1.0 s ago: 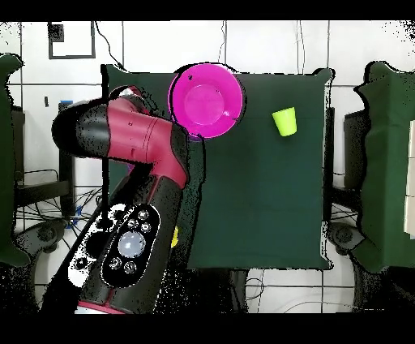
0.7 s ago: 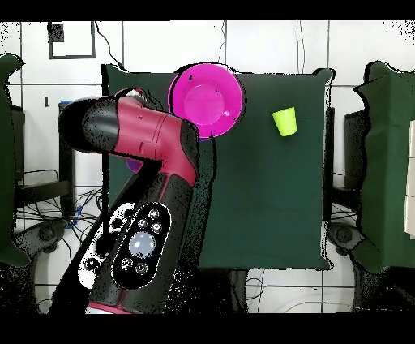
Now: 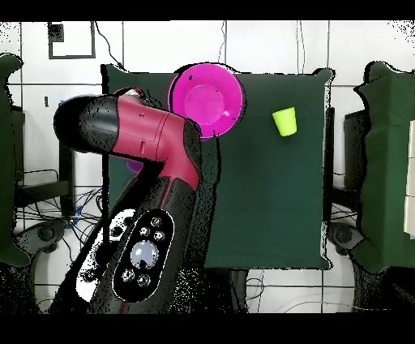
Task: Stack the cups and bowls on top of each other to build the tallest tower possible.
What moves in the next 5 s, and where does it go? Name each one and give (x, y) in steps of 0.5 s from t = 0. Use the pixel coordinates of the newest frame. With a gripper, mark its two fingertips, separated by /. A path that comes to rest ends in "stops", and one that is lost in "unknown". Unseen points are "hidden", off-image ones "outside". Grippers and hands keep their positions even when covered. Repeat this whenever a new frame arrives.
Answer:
gripper: (148, 101)/(158, 115) (136, 104)/(145, 118) (130, 99)/(140, 112) (134, 99)/(144, 112) (141, 110)/(150, 123) (143, 117)/(151, 129) (144, 119)/(152, 131) stops

